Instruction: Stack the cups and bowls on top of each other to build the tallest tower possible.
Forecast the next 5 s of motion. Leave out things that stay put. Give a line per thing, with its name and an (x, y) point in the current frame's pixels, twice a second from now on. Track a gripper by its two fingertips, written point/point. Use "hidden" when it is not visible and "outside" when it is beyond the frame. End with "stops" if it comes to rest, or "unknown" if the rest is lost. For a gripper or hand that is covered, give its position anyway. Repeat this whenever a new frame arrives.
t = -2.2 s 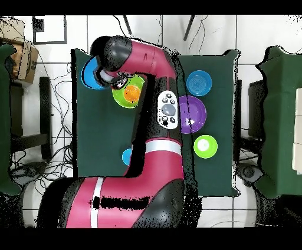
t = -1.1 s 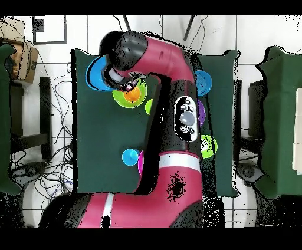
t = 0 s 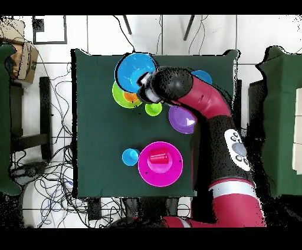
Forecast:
large blue bowl: (136, 73) (121, 74) (113, 76) (108, 75) (110, 74) (108, 79) (109, 82) (112, 87) (116, 91) (123, 92) (130, 92)
gripper: (147, 88)/(147, 88) (132, 87)/(132, 87) (124, 89)/(124, 89) (121, 88)/(121, 88) (123, 88)/(123, 88) (121, 93)/(121, 93) (123, 95)/(123, 95) (127, 99)/(127, 99) (131, 102)/(131, 102) (137, 103)/(137, 103) (144, 103)/(144, 103)

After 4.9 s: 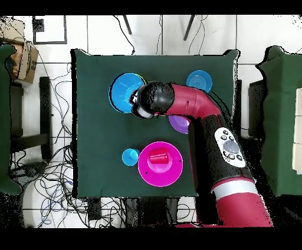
large blue bowl: (129, 93) (132, 91) (131, 91) (129, 93) (129, 101) (125, 104) (121, 105) (119, 101) (126, 95) (128, 91) (123, 103)
large green bowl: (129, 91) (129, 91) hidden (129, 91) (129, 91) (129, 91) (130, 91) (130, 91) (129, 85) (128, 81) (128, 83)
orange cup: hidden hidden hidden hidden hidden hidden hidden (131, 94) hidden hidden (126, 86)
gripper: (142, 103)/(142, 103) (146, 101)/(146, 101) (145, 101)/(145, 101) (142, 104)/(142, 104) (141, 112)/(141, 112) (137, 117)/(137, 117) (132, 116)/(132, 116) (130, 112)/(130, 112) (138, 103)/(138, 103) (140, 97)/(140, 97) (135, 95)/(140, 99)

